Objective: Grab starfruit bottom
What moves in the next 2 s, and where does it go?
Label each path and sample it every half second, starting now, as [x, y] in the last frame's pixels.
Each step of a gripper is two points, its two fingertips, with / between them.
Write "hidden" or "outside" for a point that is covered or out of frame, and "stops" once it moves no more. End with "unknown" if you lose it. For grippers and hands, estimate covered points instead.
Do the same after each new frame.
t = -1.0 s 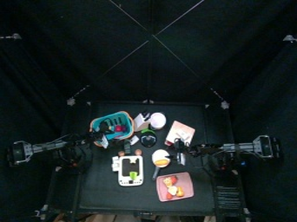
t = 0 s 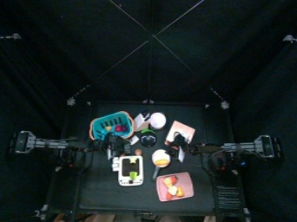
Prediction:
left gripper: [129, 155]/[129, 145] [129, 160]/[129, 152] [129, 165]/[129, 159] [132, 167]/[132, 162] [133, 169]/[135, 165]
right gripper: [165, 152]/[168, 145] [161, 158]/[164, 150] [158, 160]/[160, 153] stops

